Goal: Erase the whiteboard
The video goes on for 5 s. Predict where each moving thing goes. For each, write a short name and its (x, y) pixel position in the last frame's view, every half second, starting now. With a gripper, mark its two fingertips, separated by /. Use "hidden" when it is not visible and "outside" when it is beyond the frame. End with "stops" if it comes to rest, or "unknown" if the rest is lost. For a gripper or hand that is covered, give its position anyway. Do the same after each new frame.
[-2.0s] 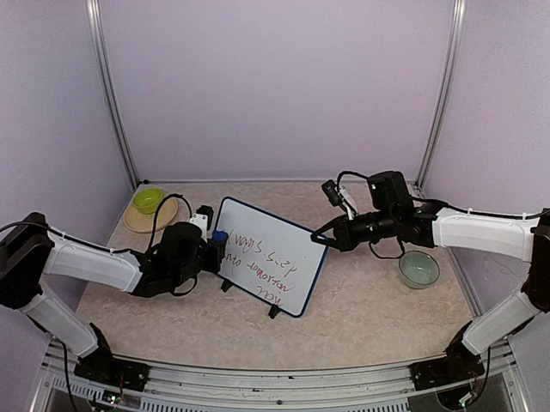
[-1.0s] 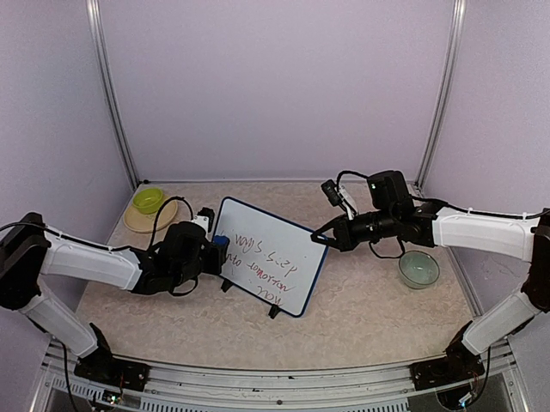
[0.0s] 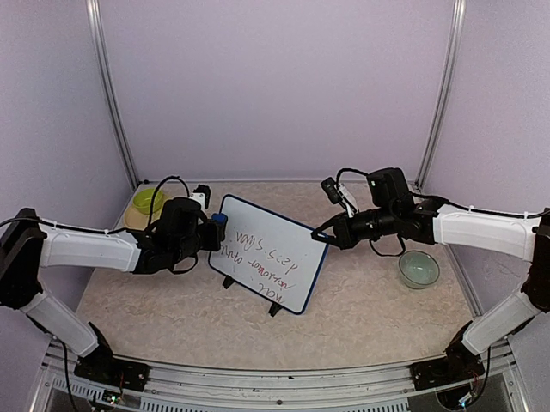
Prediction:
blue whiteboard eraser: (218, 226) (211, 261) (223, 222) (222, 225) (218, 235) (224, 213) (224, 230) (227, 219) (225, 229) (224, 235) (225, 230)
robot's left gripper: (215, 226)/(221, 226) (208, 261)/(214, 261) (219, 223)/(225, 223) (213, 239)/(218, 239) (213, 238)/(218, 238) (221, 208)/(226, 207) (218, 240)/(224, 240) (228, 206)/(233, 207) (218, 232)/(224, 233) (218, 247)/(224, 248) (225, 216)/(231, 216)

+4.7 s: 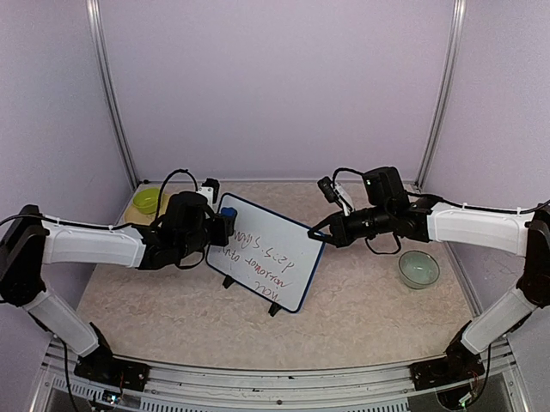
blue whiteboard eraser: (228, 220) (223, 240) (220, 251) (222, 246) (223, 242) (227, 238) (234, 233) (229, 252) (227, 253) (225, 253) (227, 237)
robot's left gripper: (224, 220)/(230, 221) (221, 236)/(226, 237) (218, 249)/(223, 250) (232, 211)/(238, 212) (218, 246)/(224, 247) (229, 228)/(234, 228) (230, 241)/(236, 241) (226, 249)/(232, 250) (227, 223)/(233, 224) (218, 260)/(224, 261) (227, 220)/(232, 220)

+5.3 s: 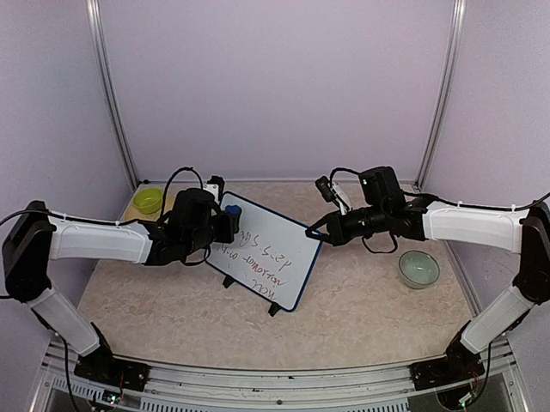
blue whiteboard eraser: (232, 218) (229, 253) (240, 227) (233, 242) (232, 247) (240, 229) (230, 254) (246, 227) (243, 241) (241, 250) (245, 239)
robot's left gripper: (230, 218)/(235, 219) (226, 252)/(232, 253) (234, 231)/(239, 232) (232, 241)/(237, 241) (228, 250)/(233, 251) (239, 223)/(244, 224) (223, 259)/(229, 260) (244, 225)/(250, 225) (231, 261)/(236, 262) (236, 250)/(242, 251) (248, 225)/(254, 226)

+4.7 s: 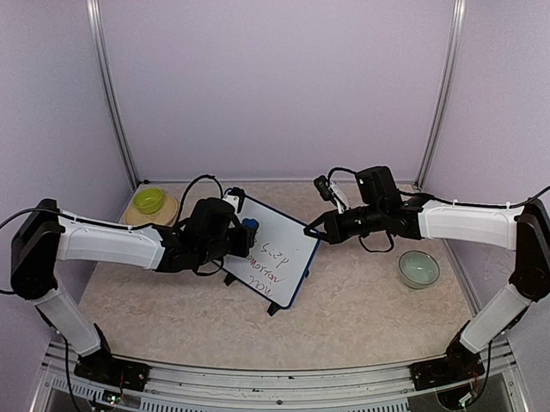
blue whiteboard eraser: (248, 232) (243, 242) (239, 239) (233, 222) (247, 218) (234, 216) (216, 212) (215, 208) (215, 204) (222, 209) (244, 224)
robot's left gripper: (245, 231)/(251, 232) (245, 231)/(250, 232) (235, 247)/(241, 248) (227, 213)/(233, 213) (244, 216)/(250, 217) (245, 219)/(250, 219) (213, 211)/(219, 211) (235, 212)/(241, 213) (222, 203)/(228, 204) (219, 206)/(225, 207) (245, 218)/(251, 220)

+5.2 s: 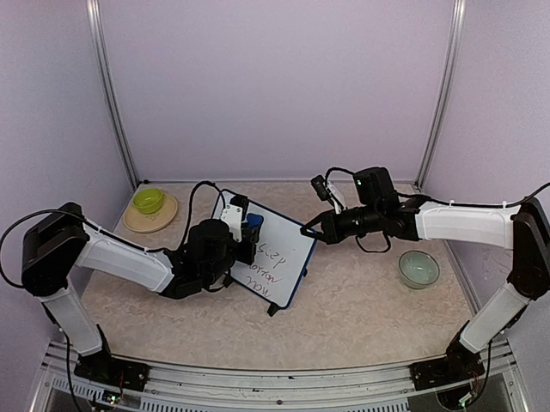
blue whiteboard eraser: (253, 229) (233, 231) (250, 238) (243, 235) (236, 234) (253, 238) (236, 234) (252, 241) (249, 241) (258, 246) (261, 246)
robot's left gripper: (249, 226)/(255, 228) (223, 227)/(229, 227) (248, 234)/(254, 235) (239, 233)/(245, 234) (234, 232)/(239, 233) (251, 236)/(257, 237) (226, 229)/(232, 229) (255, 241)/(261, 242) (237, 237)/(243, 238) (261, 245)/(267, 246) (243, 238)/(249, 239)

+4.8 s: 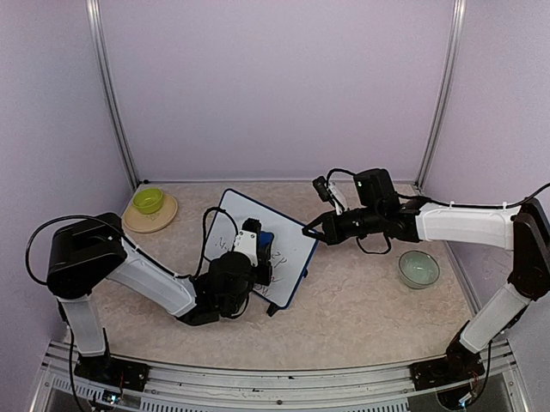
blue whiteboard eraser: (264, 247) (257, 246) (255, 244) (255, 240) (258, 246) (262, 248) (263, 250) (266, 252) (256, 244) (277, 257) (266, 245)
robot's left gripper: (261, 244)/(267, 246) (229, 233)/(234, 234) (265, 247)/(271, 248) (247, 235)/(253, 236) (256, 246)/(262, 247) (269, 251)/(275, 253) (248, 240)/(254, 241) (274, 258)/(280, 260) (252, 241)/(258, 242) (284, 261)/(290, 264) (264, 243)/(270, 244)

